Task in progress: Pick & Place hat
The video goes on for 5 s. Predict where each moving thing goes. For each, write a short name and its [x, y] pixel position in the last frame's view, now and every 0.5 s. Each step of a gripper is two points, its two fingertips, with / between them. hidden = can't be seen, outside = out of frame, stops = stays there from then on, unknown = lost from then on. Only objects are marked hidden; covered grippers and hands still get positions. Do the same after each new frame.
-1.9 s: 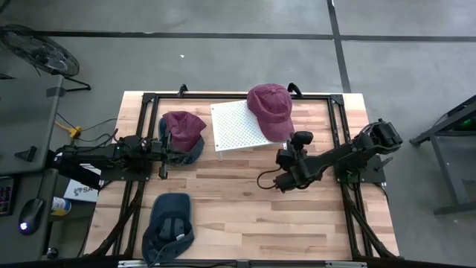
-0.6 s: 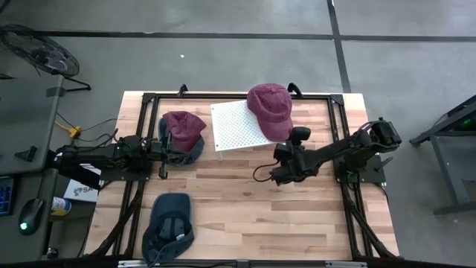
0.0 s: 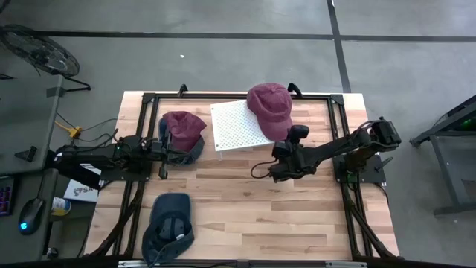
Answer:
maroon cap: [270, 110] [269, 111] [268, 107] [264, 108] [261, 114] stops
robot's right gripper: [285, 135]/[288, 129] [286, 131]/[286, 131] [285, 123]/[285, 122] [283, 120]/[283, 120] [282, 131]/[282, 131] [277, 137]/[277, 136] [275, 141]/[276, 138] [275, 147]/[276, 141] stops

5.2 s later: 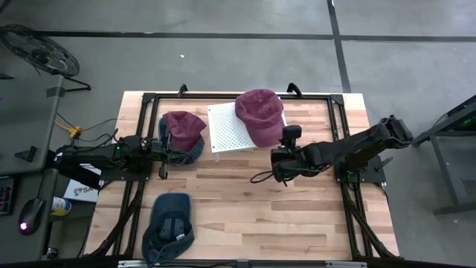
robot's right gripper: [279, 147]/[279, 140] [284, 158]/[285, 152] [293, 176]/[294, 168] [300, 180]/[301, 173] [303, 172]/[304, 165] [294, 161]/[295, 155] [292, 152]/[294, 145] [298, 150]/[300, 144] stops

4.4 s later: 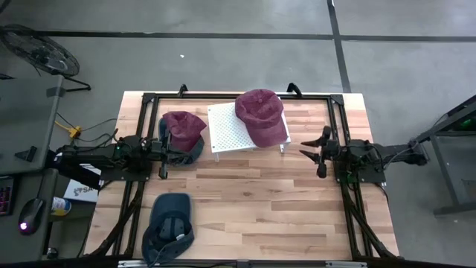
robot's left gripper: [189, 156]/[189, 157] [189, 156]/[189, 157] [189, 156]/[189, 157] [189, 156]/[189, 157] [189, 156]/[189, 157] [184, 163]/[184, 163] [178, 182]/[177, 184] [168, 193]/[168, 199] [157, 194]/[161, 199] [155, 195]/[159, 200] [156, 200]/[160, 205]

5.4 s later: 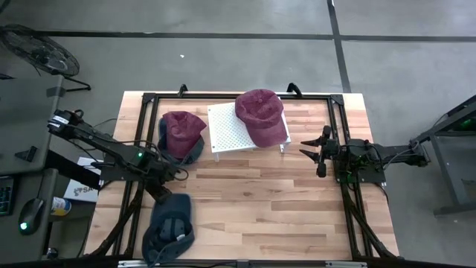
blue cap: [169, 229] [167, 233] [188, 210] [209, 184] [214, 131] [216, 102] [216, 103] [209, 99] [209, 102] [219, 109] [221, 110]
robot's left gripper: [158, 202]/[160, 205] [164, 206]/[165, 206] [183, 198]/[183, 198] [188, 162]/[188, 163] [181, 114]/[181, 114] [192, 105]/[192, 105] [198, 112]/[198, 112] [195, 108]/[195, 108] [196, 111]/[197, 111] [210, 121]/[210, 121] [215, 124]/[215, 125]

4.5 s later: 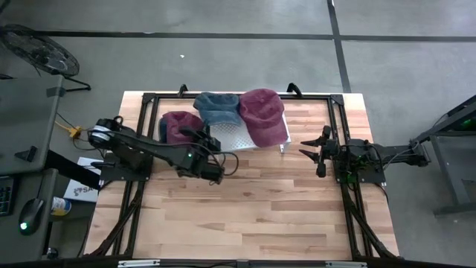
maroon cap: [263, 117] [264, 116] [266, 116] [267, 116] [269, 117] [270, 117] [272, 118] [274, 118] [274, 118] [283, 119] [298, 122]
blue cap: [219, 109] [221, 110] [224, 112] [225, 114] [225, 116] [226, 117] [227, 120] [228, 121] [228, 121] [234, 123] [238, 124]
white perforated rack: [248, 125] [248, 125] [248, 125] [248, 125] [248, 125] [249, 125] [252, 126] [254, 127] [254, 127] [260, 128] [264, 129]
robot's left gripper: [210, 121]/[210, 121] [215, 124]/[215, 125] [216, 128]/[217, 128] [218, 134]/[218, 134] [218, 138]/[219, 139] [218, 141]/[219, 143] [220, 143]/[221, 145] [220, 143]/[223, 148] [220, 143]/[222, 148] [220, 144]/[221, 146] [221, 142]/[221, 142]

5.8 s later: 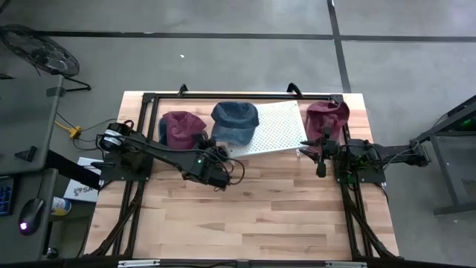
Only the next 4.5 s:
blue cap: [235, 123] [240, 120] [255, 120] [259, 124] [259, 127] [258, 130] [255, 132] [252, 134] [248, 135] [245, 134]
robot's left gripper: [215, 138]/[215, 138] [223, 131]/[223, 131] [239, 126]/[239, 126] [243, 141]/[243, 141] [236, 145]/[236, 146] [234, 145]/[234, 147] [230, 145]/[230, 148] [226, 141]/[227, 147] [216, 135]/[218, 141] [214, 133]/[215, 138]

